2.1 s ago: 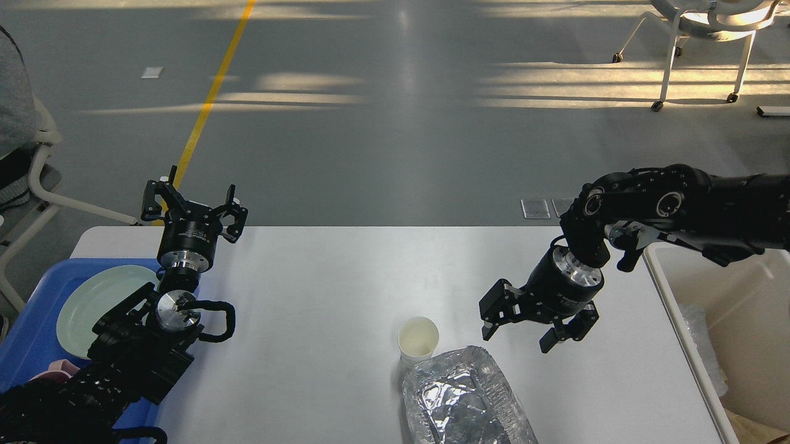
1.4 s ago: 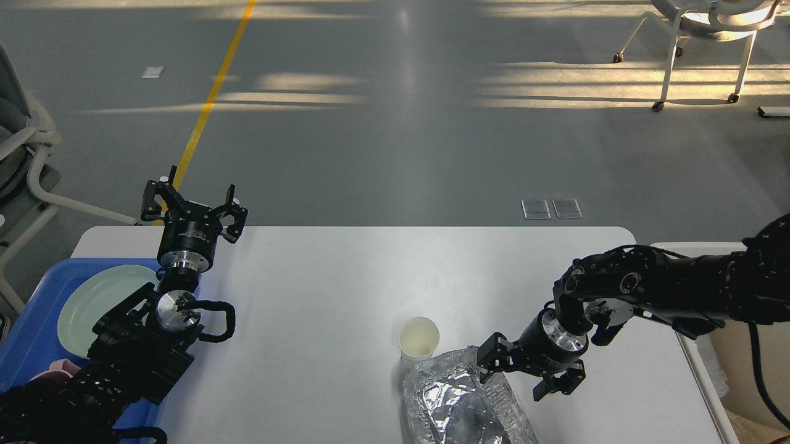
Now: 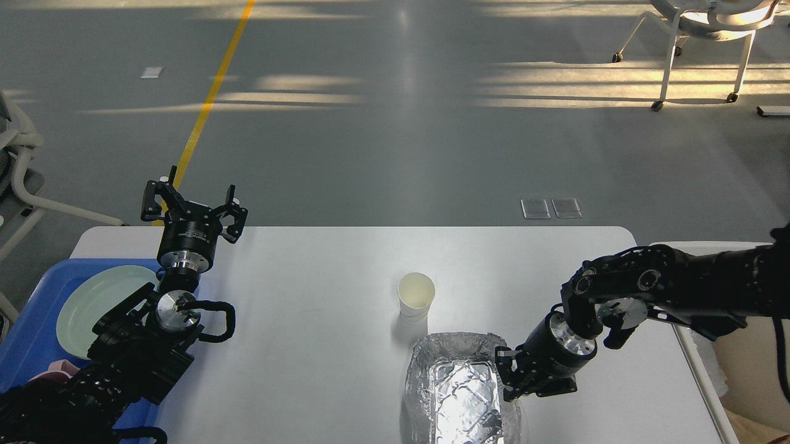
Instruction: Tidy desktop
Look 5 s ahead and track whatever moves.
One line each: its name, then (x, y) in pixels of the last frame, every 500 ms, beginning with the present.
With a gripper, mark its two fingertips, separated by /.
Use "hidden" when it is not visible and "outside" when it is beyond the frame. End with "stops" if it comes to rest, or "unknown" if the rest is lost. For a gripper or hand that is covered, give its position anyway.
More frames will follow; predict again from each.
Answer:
aluminum foil tray: (463, 400) (492, 237) (549, 146) (668, 187) (735, 276) (738, 334) (716, 375) stops
robot's right gripper: (507, 395)/(507, 395) (547, 245)/(547, 245) (586, 123)/(586, 123) (722, 203)/(722, 203) outside outside (712, 224)/(776, 237) (554, 163)/(611, 186) (463, 30)/(525, 74) (451, 227)/(509, 239) (419, 296)/(468, 310)

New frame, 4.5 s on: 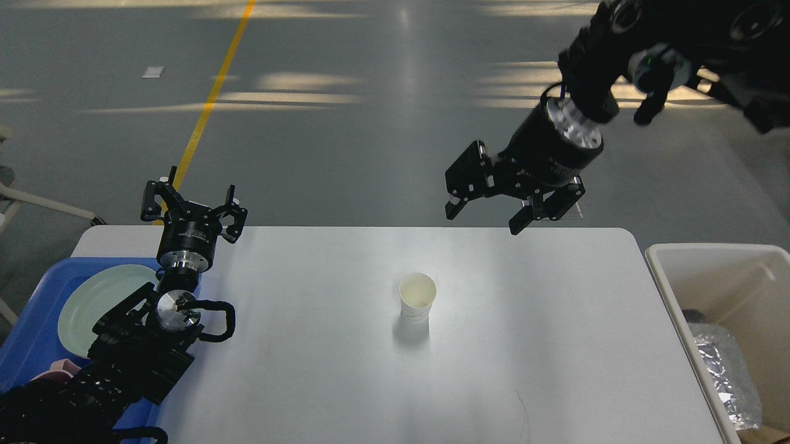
white paper cup: (416, 297) (416, 297) (416, 297) (418, 302) (419, 296) (422, 229) (458, 94) (545, 102) (678, 236) (744, 293) (723, 356)
robot's right gripper: (450, 220)/(508, 233) (420, 296)/(469, 309) (412, 293)/(452, 319) (436, 321)/(436, 321) (425, 320)/(425, 320) (431, 258)/(431, 258) (457, 47)/(457, 47) (576, 148)/(576, 148) (709, 247)/(709, 247) (763, 268)/outside (730, 261)/outside

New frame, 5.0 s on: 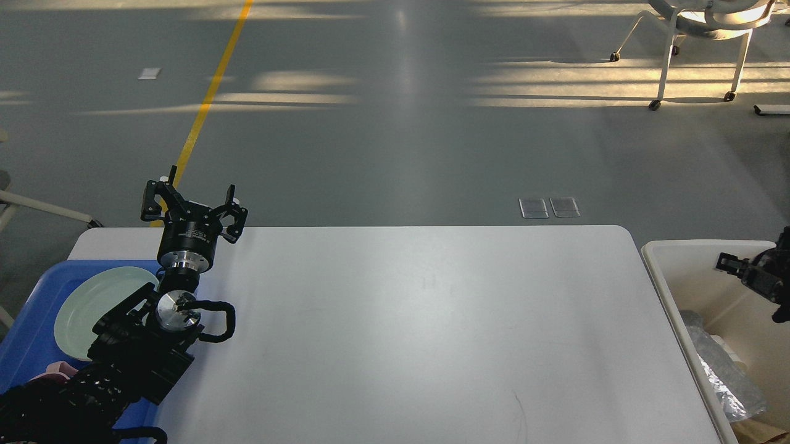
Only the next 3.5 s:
robot's right gripper: (732, 263)/outside (612, 165)/(666, 186) (517, 51)/(582, 76) outside/(507, 13) outside outside/(430, 53) (434, 41)/(426, 100) (480, 93)/(450, 136)

